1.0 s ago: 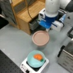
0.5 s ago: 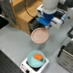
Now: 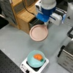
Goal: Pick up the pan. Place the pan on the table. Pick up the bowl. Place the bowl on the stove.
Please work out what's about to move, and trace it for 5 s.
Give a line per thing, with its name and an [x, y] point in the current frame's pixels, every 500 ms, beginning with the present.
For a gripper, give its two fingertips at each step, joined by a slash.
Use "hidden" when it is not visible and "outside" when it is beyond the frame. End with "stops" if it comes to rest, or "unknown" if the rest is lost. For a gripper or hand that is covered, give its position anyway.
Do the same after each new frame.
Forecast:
pink pan with white handle: [40, 31] [35, 30] [28, 31] [19, 34] [12, 39] [10, 46] [13, 52] [16, 52] [18, 52] [19, 51] [19, 51]
gripper: [47, 20]/[49, 22] [43, 20]/[45, 21] [35, 20]/[37, 21] [26, 23]/[28, 24] [19, 28]/[21, 29] [18, 35]/[19, 36] [20, 40]/[22, 41] [22, 41]/[24, 42] [24, 41]/[26, 42] [24, 41]/[26, 42] [25, 40]/[27, 41]

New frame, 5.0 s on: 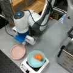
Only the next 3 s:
gripper: [25, 40]/[27, 41] [24, 40]/[28, 42] [22, 39]/[29, 43] [22, 37]/[30, 41] [24, 32]/[32, 36] [29, 27]/[38, 31] [36, 23]/[44, 27]

